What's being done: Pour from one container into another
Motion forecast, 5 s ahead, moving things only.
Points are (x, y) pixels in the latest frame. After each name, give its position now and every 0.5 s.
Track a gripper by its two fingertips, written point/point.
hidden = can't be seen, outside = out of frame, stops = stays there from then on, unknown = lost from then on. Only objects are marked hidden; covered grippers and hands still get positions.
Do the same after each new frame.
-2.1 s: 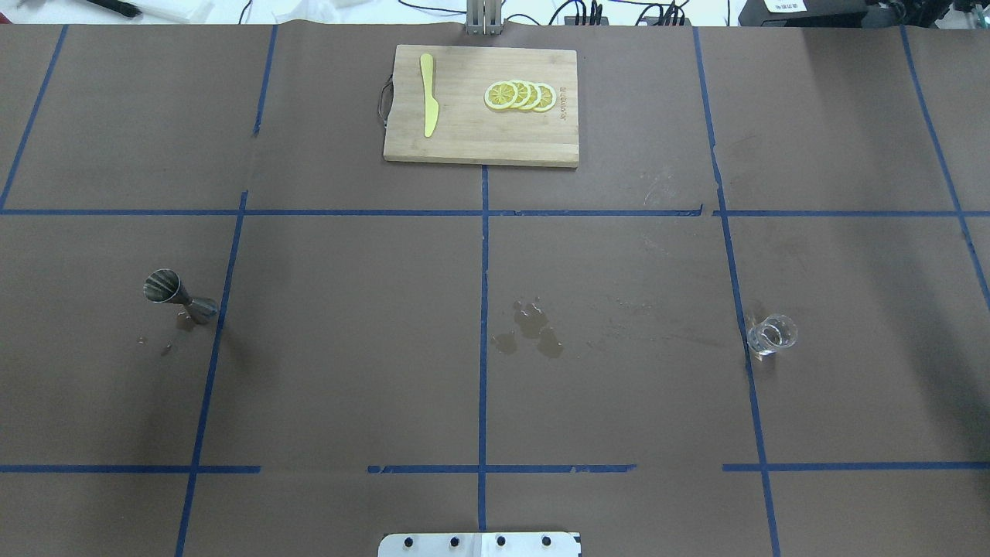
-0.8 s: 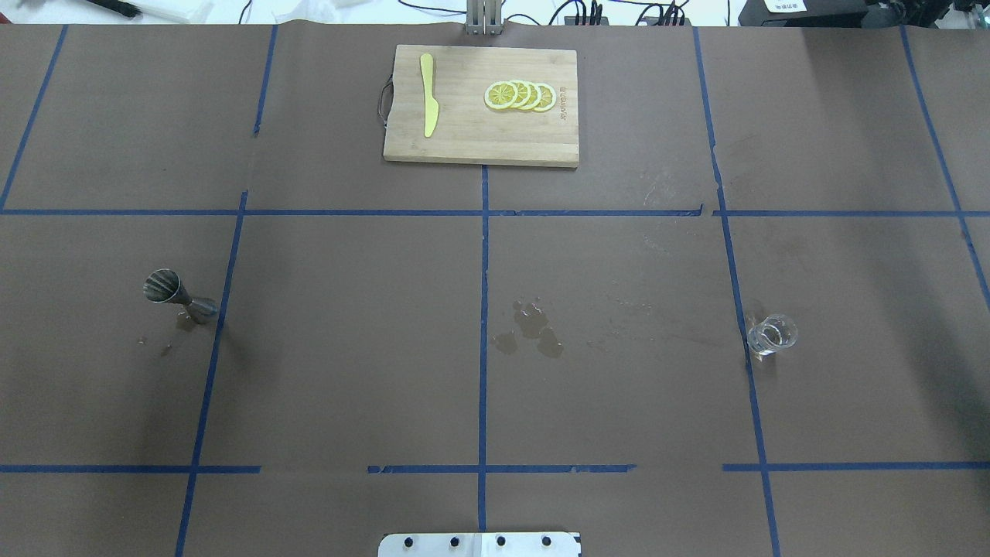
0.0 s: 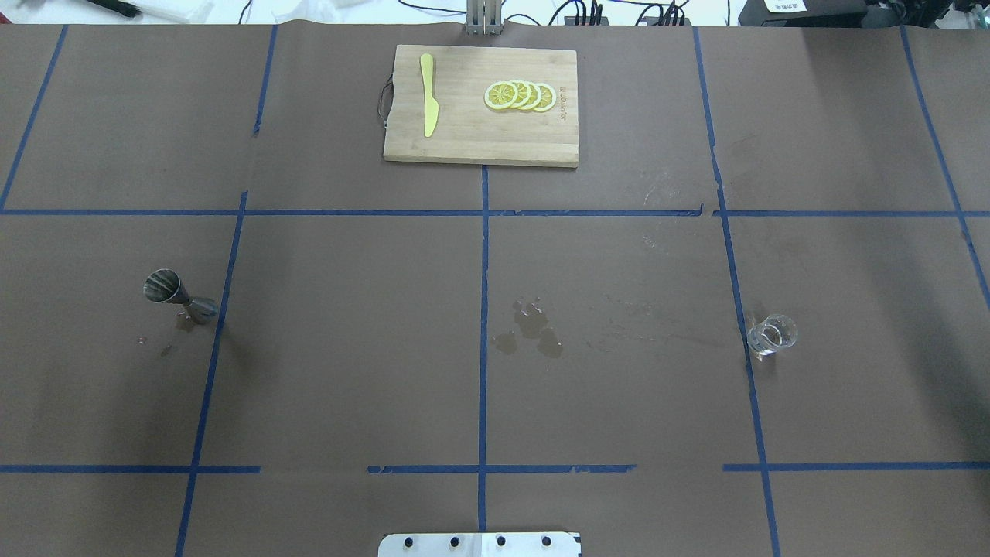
robot's left gripper: outside outside outside outside outside/(42, 191) (88, 208)/(147, 219) (113, 257)/(176, 256) (110, 282)/(174, 278) (110, 299)/(174, 296) (123, 307)/(186, 306) (151, 313)/(212, 312)

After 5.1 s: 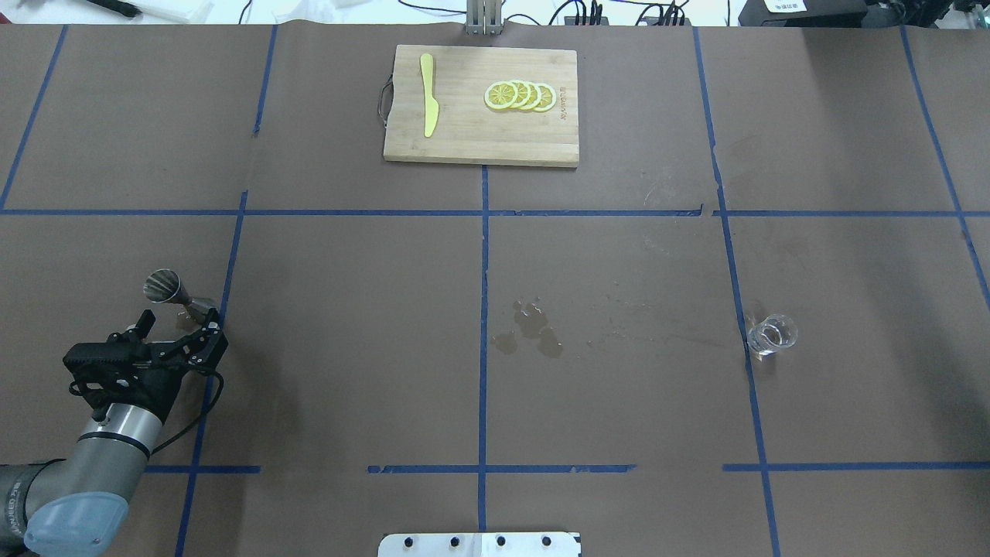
robot's left gripper: (155, 314)/(215, 313) (158, 314)/(216, 313) (153, 308)/(210, 306) (159, 307)/(214, 305) (165, 304)/(218, 303) (163, 299)/(215, 298) (164, 295)/(211, 294) (168, 293)/(206, 291) (169, 292)/(205, 291) (172, 291)/(201, 290) (175, 289)/(189, 288)

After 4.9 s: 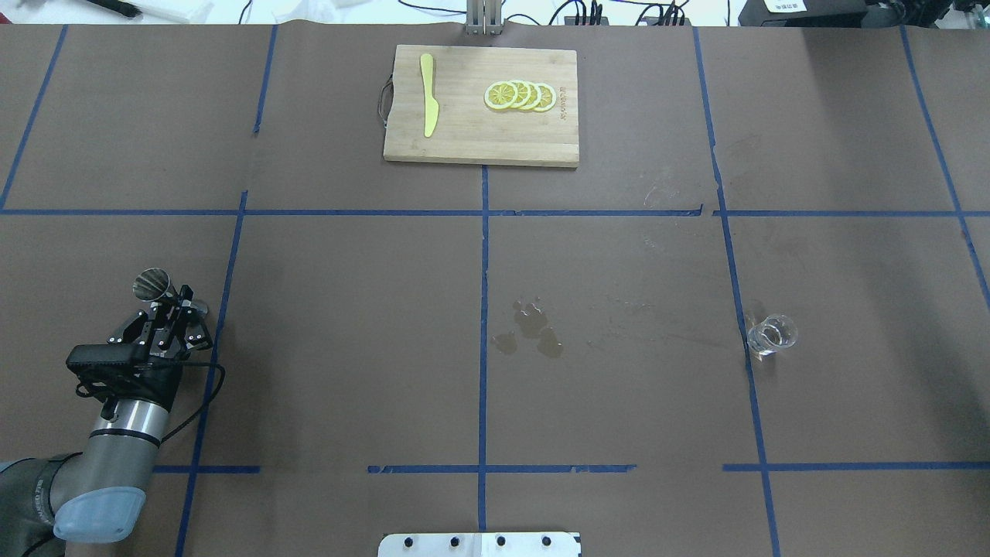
steel jigger: (169, 294) (173, 290) (181, 283) (242, 281) (326, 284) (385, 288) (426, 290) (467, 273) (486, 260) stops
robot's left gripper: (175, 290)/(190, 289) (178, 281)/(192, 282) (190, 274)/(204, 276) (257, 269)/(271, 273) (337, 274)/(350, 280) (391, 280)/(404, 288) (436, 285)/(447, 294) (477, 266)/(487, 277) (491, 253)/(501, 264) stops
robot's right gripper: outside outside outside outside (936, 180)/(986, 159) (849, 196)/(897, 182) (775, 224)/(826, 217) (742, 261)/(794, 258) (721, 285)/(777, 285) (742, 320)/(803, 321) (762, 338)/(824, 339)

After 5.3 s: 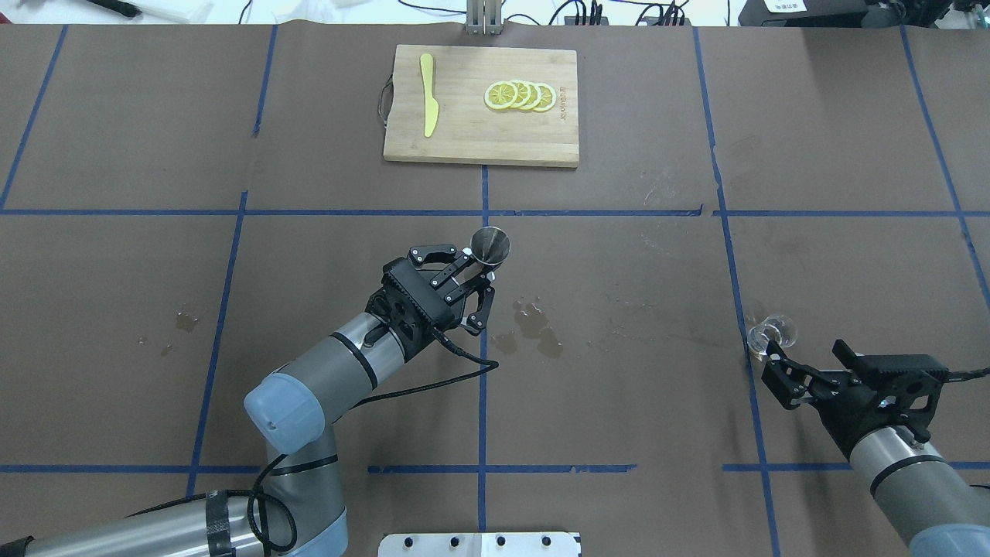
robot's right gripper: (768, 342)/(830, 342) (762, 351)/(822, 348) (747, 354)/(804, 350) (746, 356)/(802, 352) (751, 348)/(807, 345) (743, 340)/(799, 337) (744, 335)/(798, 333) (745, 334)/(799, 332) (745, 333)/(798, 332) (745, 334)/(797, 332) (727, 329)/(779, 326)

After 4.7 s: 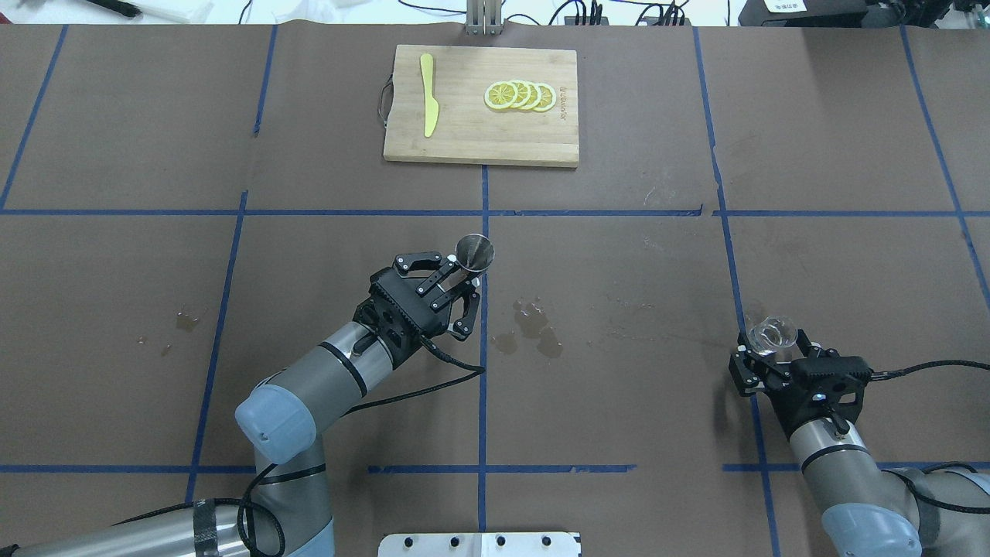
small clear glass cup: (772, 336) (768, 336) (765, 333) (761, 325) (723, 311) (669, 294) (596, 265) (562, 242) (537, 228) (526, 221) (524, 220)
robot's right gripper: (738, 332)/(791, 330) (726, 329)/(774, 325) (731, 326)/(770, 322) (733, 316)/(763, 313) (713, 302)/(745, 298) (637, 285)/(669, 281) (561, 261)/(596, 255) (534, 245)/(571, 237) (517, 232)/(555, 223) (509, 226)/(547, 214) (512, 227)/(549, 212)

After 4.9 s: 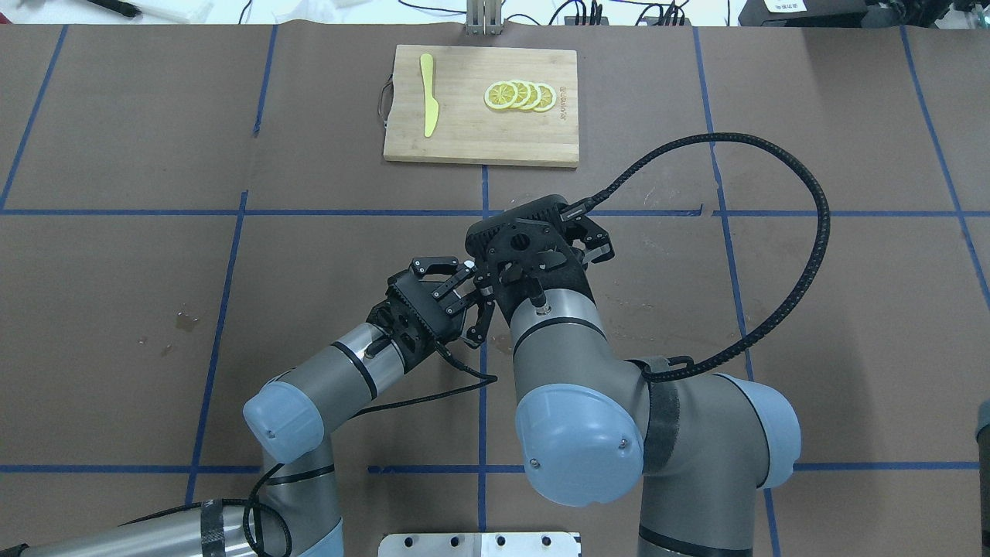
small clear glass cup: (524, 220) (524, 219) (523, 219) (523, 217) (522, 214) (520, 211) (520, 205) (521, 199) (521, 193) stops
robot's right gripper: (512, 227)/(549, 213) (509, 225)/(546, 209) (506, 225)/(542, 206) (507, 227)/(541, 205) (511, 226)/(542, 202) (518, 222)/(546, 195) (521, 217)/(547, 188) (525, 209)/(550, 179) (528, 204)/(551, 173) (528, 199)/(549, 166) (528, 197)/(547, 164)

